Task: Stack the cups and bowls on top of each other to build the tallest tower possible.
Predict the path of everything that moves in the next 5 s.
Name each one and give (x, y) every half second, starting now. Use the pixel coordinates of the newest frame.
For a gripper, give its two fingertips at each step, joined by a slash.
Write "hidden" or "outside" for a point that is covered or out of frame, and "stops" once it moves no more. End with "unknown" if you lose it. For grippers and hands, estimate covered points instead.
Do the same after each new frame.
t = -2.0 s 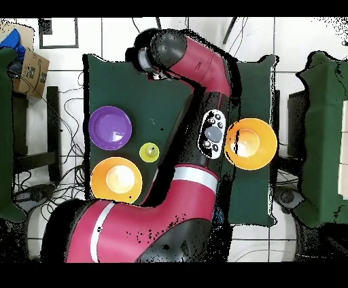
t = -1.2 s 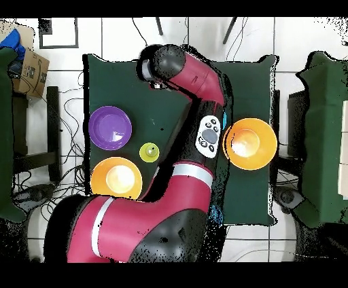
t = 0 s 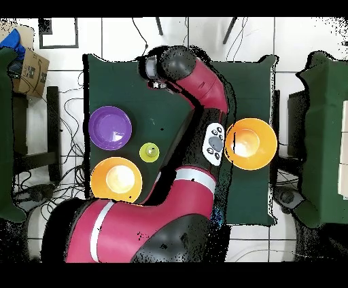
gripper: (155, 69)/(155, 81) (147, 66)/(146, 78) (133, 71)/(132, 82) (124, 82)/(123, 94) (127, 94)/(126, 105) (133, 100)/(132, 111) (138, 101)/(137, 111) (138, 103)/(138, 105) (136, 98)/(136, 98) (139, 89)/(137, 95) (148, 86)/(145, 95)

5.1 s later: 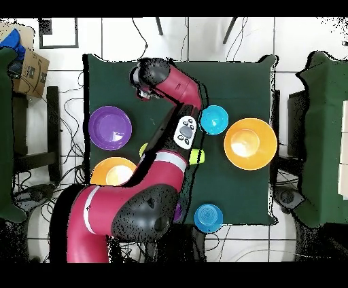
gripper: (147, 86)/(144, 95) (144, 85)/(141, 95) (139, 83)/(136, 94) (131, 88)/(128, 98) (124, 93)/(121, 104) (128, 99)/(125, 109) (134, 107)/(131, 116) (135, 108)/(132, 118) (137, 109)/(134, 118) (141, 106)/(138, 116) (152, 104)/(148, 114)

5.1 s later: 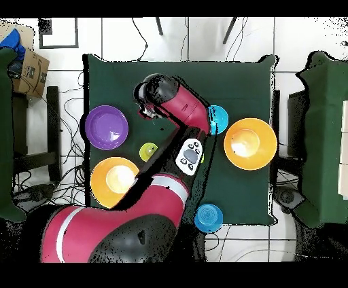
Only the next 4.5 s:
gripper: (153, 104)/(149, 114) (147, 104)/(143, 114) (139, 109)/(139, 109) (135, 109)/(135, 109) (135, 103)/(131, 113) (135, 106)/(130, 115) (130, 110)/(125, 119) (128, 114)/(123, 123) (131, 119)/(126, 128) (140, 127)/(134, 135)

